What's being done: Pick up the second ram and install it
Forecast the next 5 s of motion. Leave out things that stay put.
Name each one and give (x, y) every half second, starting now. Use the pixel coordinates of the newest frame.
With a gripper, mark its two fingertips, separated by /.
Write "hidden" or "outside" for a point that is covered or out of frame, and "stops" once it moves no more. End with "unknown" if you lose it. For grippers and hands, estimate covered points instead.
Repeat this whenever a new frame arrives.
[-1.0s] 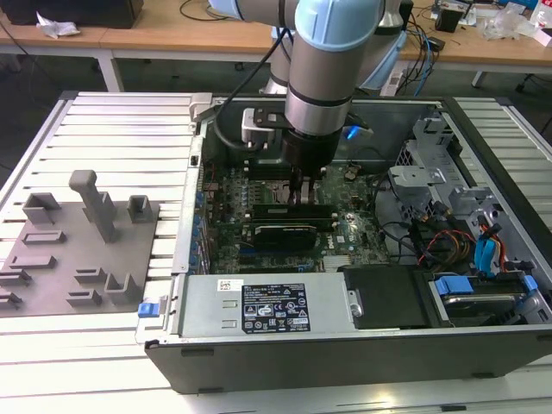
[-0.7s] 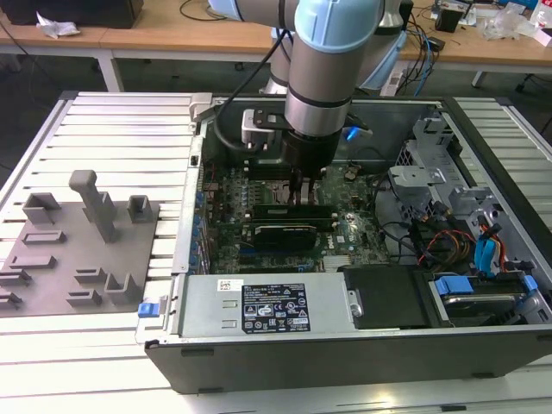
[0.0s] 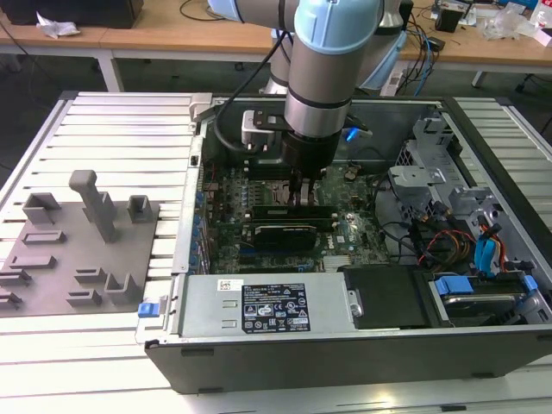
gripper: (287, 214)/(287, 215) (287, 214)/(287, 215) (286, 214)/(286, 215) (286, 214)/(286, 216) (286, 214)/(286, 216) (287, 209)/(287, 215) (287, 202)/(288, 205) (288, 203)/(288, 203) (288, 203)/(288, 203) (306, 207)/(306, 207) (311, 211)/(311, 211)

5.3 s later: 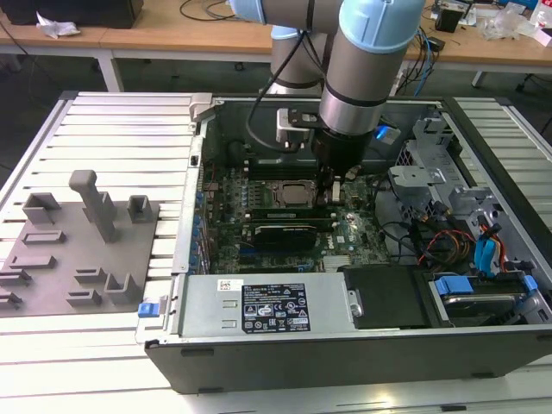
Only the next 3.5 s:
gripper: (311, 212)/(311, 212) (311, 209)/(311, 210) (296, 209)/(296, 210) (279, 210)/(279, 210) (262, 210)/(262, 211) (260, 212)/(260, 212) (260, 213)/(260, 214) (269, 211)/(269, 211)

